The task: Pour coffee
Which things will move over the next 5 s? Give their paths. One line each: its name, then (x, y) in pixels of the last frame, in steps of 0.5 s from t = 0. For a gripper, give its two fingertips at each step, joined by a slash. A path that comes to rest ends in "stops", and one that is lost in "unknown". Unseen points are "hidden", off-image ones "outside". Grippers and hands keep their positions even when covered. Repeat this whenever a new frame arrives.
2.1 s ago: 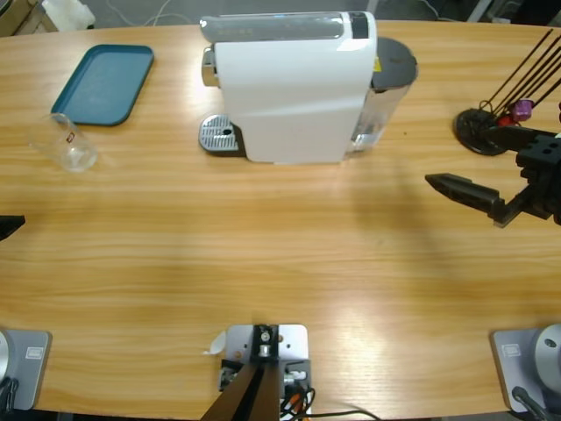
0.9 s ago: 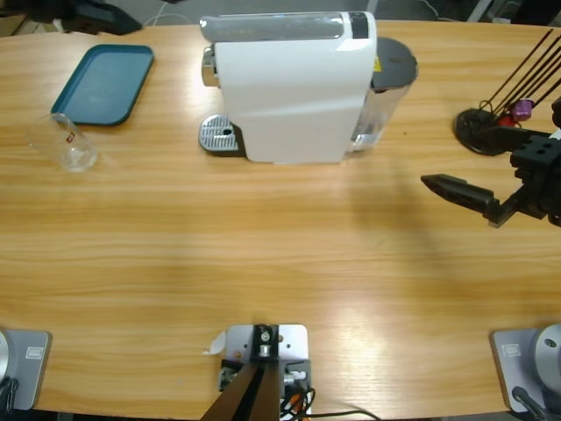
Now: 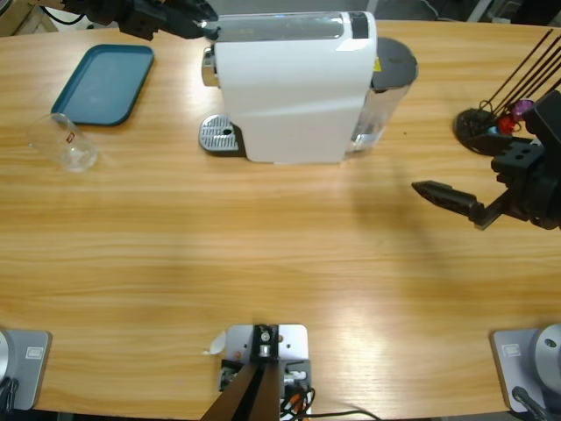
silver coffee machine lever: (272, 27) (273, 26) (299, 19) (324, 12) (335, 9) stops
purple coffee capsule: (522, 110) (522, 110) (522, 110) (522, 110) (522, 110) (522, 110) (522, 109) (532, 97) (517, 50) (495, 9) hidden
robot's left gripper: (196, 15)/(196, 15) (195, 12)/(195, 12) outside outside (73, 122)/(109, 189) (72, 143)/(108, 207) (72, 145)/(108, 208) (73, 153)/(108, 214) (73, 158)/(108, 217) (76, 161)/(112, 219) (70, 165)/(104, 222)
robot's right gripper: (434, 193)/(484, 151) (433, 194)/(483, 152) (432, 194)/(482, 152) (533, 123)/outside (536, 119)/outside (514, 120)/(543, 125) (519, 122)/(527, 123) (527, 124)/(535, 125) (554, 79)/outside outside (522, 125)/outside

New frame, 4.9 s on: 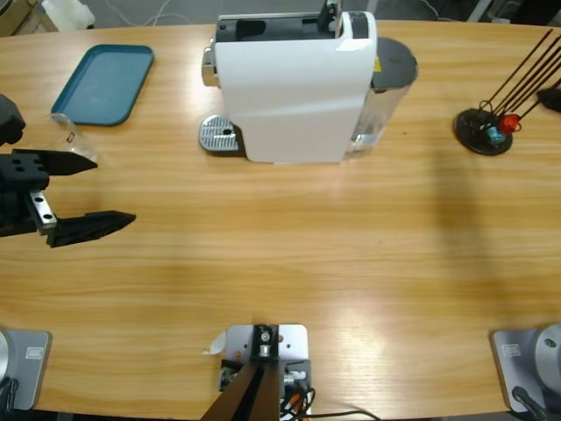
red coffee capsule: (508, 124) (508, 124) (508, 124) (508, 124) (508, 124) (508, 124) (508, 123) (518, 113) hidden hidden (351, 9)
robot's left gripper: (75, 166)/(109, 222) (67, 164)/(101, 221) (67, 165)/(102, 222) (67, 166)/(102, 222) (67, 166)/(102, 222) (67, 169)/(102, 225) (67, 170)/(102, 226) (67, 173)/(102, 228) (67, 174)/(102, 228) (68, 175)/(103, 229) (62, 176)/(97, 232)
robot's right gripper: (545, 99)/outside (505, 133)/(534, 139) (500, 135)/(520, 138) (507, 137)/(527, 140) (509, 134)/(528, 137) (508, 134)/(514, 135) (512, 133)/(513, 133) (530, 120)/(530, 120) outside outside (376, 25)/(376, 25)

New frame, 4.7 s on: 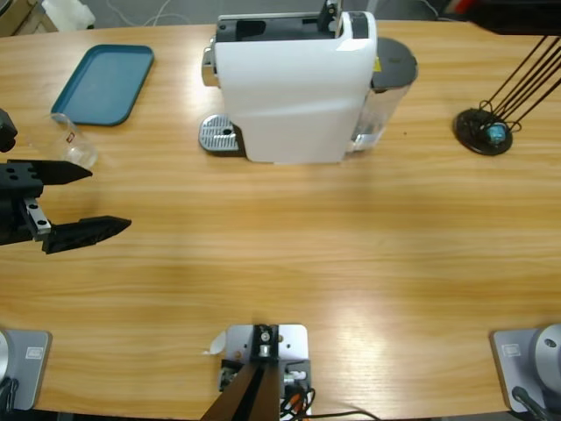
silver coffee machine lever: (335, 9) (335, 9) (335, 9) (335, 9) (335, 9) (335, 9) (335, 9) (335, 9) (332, 9) (324, 8) (312, 10)
red coffee capsule: (461, 3) (255, 15) (239, 16) (244, 19) (243, 23) hidden hidden hidden hidden hidden hidden
robot's left gripper: (68, 174)/(103, 228) (56, 175)/(90, 231) (49, 175)/(83, 232) (49, 175)/(84, 233) (51, 182)/(85, 238) (52, 178)/(86, 234) (38, 175)/(71, 234) (5, 184)/(35, 247) (3, 183)/(33, 244) (2, 183)/(33, 244) outside/(29, 247)
robot's right gripper: (502, 12)/(502, 12) (283, 23)/(283, 23) (252, 22)/(252, 22) (263, 21)/(263, 21) (250, 52)/outside (247, 25)/(251, 15) (395, 64)/(395, 64) outside outside outside outside

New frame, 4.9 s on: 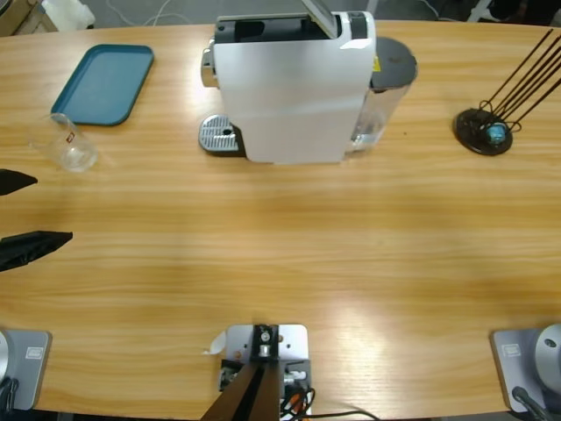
silver coffee machine lever: (317, 8) (296, 17) (275, 26) stops
clear glass cup: (63, 143) (63, 143) (63, 143) (63, 143) (63, 143) (63, 143) (63, 143) (63, 143) (65, 144) (67, 139) (70, 134)
robot's left gripper: (2, 183)/(33, 244) outside/(28, 248) outside/(12, 218) outside/(3, 173) outside/(4, 128) (3, 121)/(59, 129) (24, 131)/(75, 136) (36, 144)/(83, 146) (54, 155)/(83, 155) (40, 163)/(86, 164) (43, 149)/(89, 151)
robot's right gripper: outside (234, 9)/(234, 9) (224, 36)/(242, 46) outside (281, 54)/(354, 2) (300, 113)/(362, 59) (307, 129)/(366, 79) (306, 130)/(366, 80) (305, 130)/(365, 82) (307, 137)/(365, 89) (307, 138)/(365, 90)

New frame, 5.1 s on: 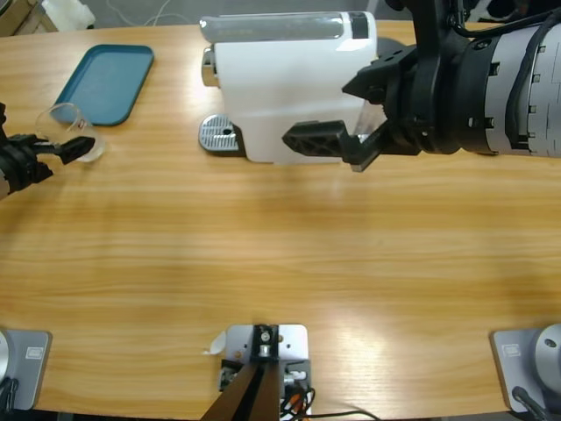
clear glass cup: (70, 132) (83, 133) (95, 133) (122, 126) (170, 108) (196, 114) (205, 111) (208, 113) stops
robot's left gripper: (37, 146)/(83, 147) (34, 132)/(75, 131) (48, 127)/(59, 127) (107, 114)/(117, 120) (150, 94)/(156, 103) (179, 103)/(184, 112) (189, 97)/(195, 108) (195, 94)/(200, 105) (192, 84)/(208, 114) (192, 83)/(211, 119) (154, 65)/(177, 102)
robot's right gripper: (308, 139)/(366, 92) (307, 139)/(365, 91) (306, 140)/(364, 93) (307, 144)/(364, 97) (312, 155)/(367, 108) (316, 158)/(370, 111) (323, 161)/(377, 113) (323, 160)/(378, 112) (324, 159)/(378, 111) (325, 156)/(380, 109) (344, 139)/(373, 114)

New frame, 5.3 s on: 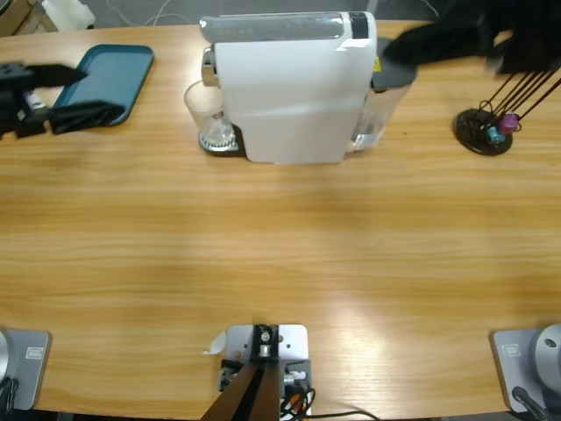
robot's left gripper: (71, 68)/(105, 106) (54, 135)/(89, 166) (59, 138)/(94, 168) (60, 139)/(96, 169) (63, 141)/(98, 171) (65, 143)/(100, 172) (65, 143)/(100, 172) (67, 144)/(102, 173) (67, 145)/(102, 173) (53, 143)/(86, 178) (53, 137)/(85, 180)
robot's right gripper: (433, 45)/(433, 45) outside outside outside (375, 5)/(375, 5) (374, 12)/(374, 12) (366, 19)/(366, 19) (377, 18)/(377, 18) (371, 23)/outside (461, 162)/(505, 114) (463, 166)/(495, 130)

